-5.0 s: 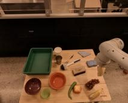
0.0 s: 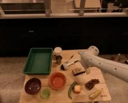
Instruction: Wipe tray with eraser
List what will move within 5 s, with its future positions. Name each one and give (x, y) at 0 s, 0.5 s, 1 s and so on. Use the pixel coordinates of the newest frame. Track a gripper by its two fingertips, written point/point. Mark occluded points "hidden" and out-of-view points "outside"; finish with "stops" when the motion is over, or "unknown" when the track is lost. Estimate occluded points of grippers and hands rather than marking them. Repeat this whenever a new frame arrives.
robot gripper: (88, 74)/(89, 72) (87, 73)/(88, 72) (86, 73)/(88, 72) (85, 73)/(87, 72) (84, 72)/(86, 72) (83, 72)/(85, 72) (82, 71)/(84, 72) (81, 71)/(83, 72) (80, 70)/(82, 72) (79, 70)/(82, 72) (78, 69)/(81, 72)

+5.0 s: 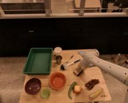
wooden eraser with black felt: (79, 71) (77, 69) (75, 68) (73, 67) (71, 65) (69, 64) (67, 62) (65, 61) (63, 60) (61, 58) (59, 57)
robot gripper: (78, 69)/(81, 72) (76, 68)/(79, 70) (74, 67)/(77, 69) (71, 66)/(75, 67) (69, 65)/(73, 66) (67, 63)/(71, 65) (65, 62)/(69, 63) (63, 61)/(67, 62) (60, 60)/(65, 60) (58, 59)/(63, 59) (56, 58)/(61, 58)

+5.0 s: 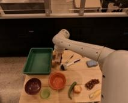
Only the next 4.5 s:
wooden eraser with black felt: (59, 57) (57, 57) (56, 57) (54, 58) (53, 58) (51, 58) (50, 58) (48, 58) (47, 58) (45, 58)
robot gripper: (56, 58)/(61, 58) (54, 58)/(59, 58) (53, 58)/(58, 58) (52, 58)/(56, 58) (50, 58)/(55, 58) (49, 58)/(54, 58) (47, 58)/(52, 58) (46, 58)/(51, 58) (44, 58)/(49, 58) (43, 58)/(48, 58)

